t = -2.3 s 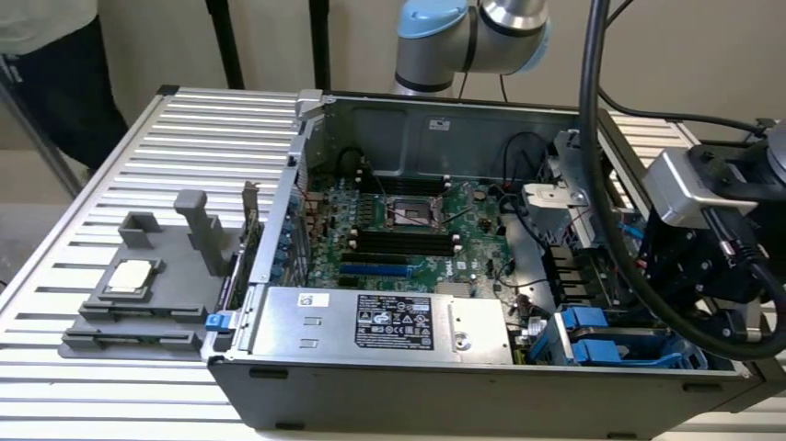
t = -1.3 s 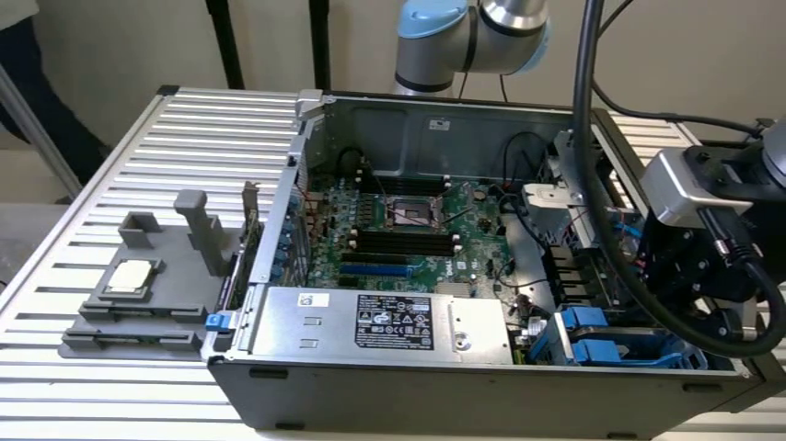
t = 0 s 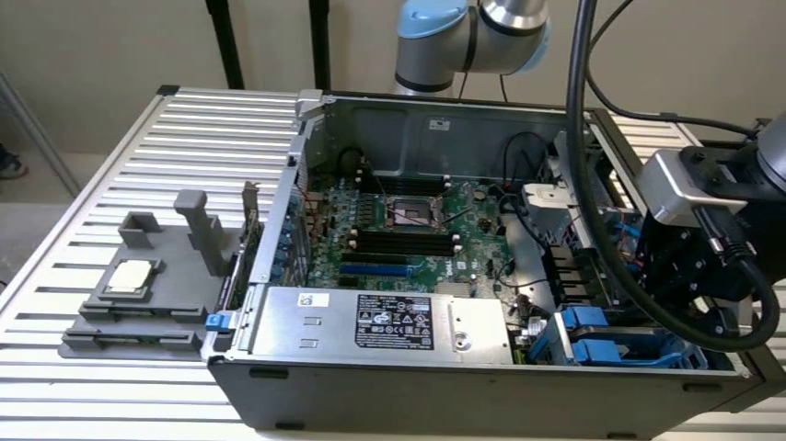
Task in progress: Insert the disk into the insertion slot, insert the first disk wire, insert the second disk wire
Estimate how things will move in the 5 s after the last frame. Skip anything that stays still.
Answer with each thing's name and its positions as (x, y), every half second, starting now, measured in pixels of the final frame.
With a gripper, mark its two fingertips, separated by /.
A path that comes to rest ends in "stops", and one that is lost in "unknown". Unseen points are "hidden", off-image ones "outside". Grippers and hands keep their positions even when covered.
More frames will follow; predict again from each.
gripper: (632, 305)/(635, 311) (633, 305)/(635, 312) (633, 306)/(636, 312) (634, 300)/(639, 314) (643, 286)/(652, 307) (642, 283)/(651, 305) (622, 285)/(630, 307) (617, 285)/(626, 307) stops

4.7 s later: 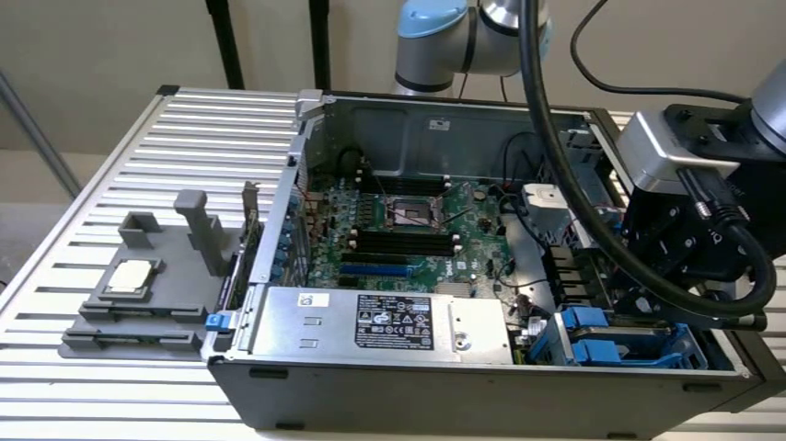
gripper: (617, 285)/(626, 307) (613, 279)/(622, 301) (612, 259)/(620, 280) (614, 254)/(622, 275) (619, 253)/(627, 274) (621, 250)/(633, 278) (621, 252)/(634, 280) (620, 256)/(632, 284) (619, 257)/(630, 282) (624, 267)/(627, 273) (625, 271)/(628, 277)

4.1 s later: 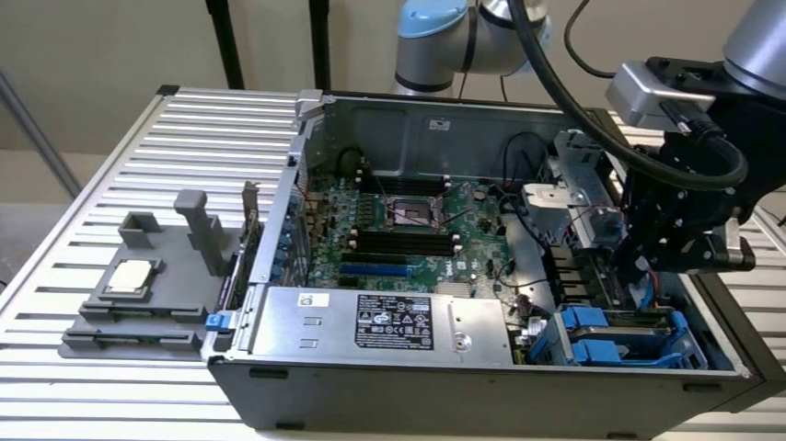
gripper: (621, 263)/(627, 275) (624, 267)/(627, 273) (625, 272)/(628, 278) (626, 283)/(630, 290) (624, 292)/(627, 298) (624, 294)/(627, 301) (625, 298)/(628, 304) stops

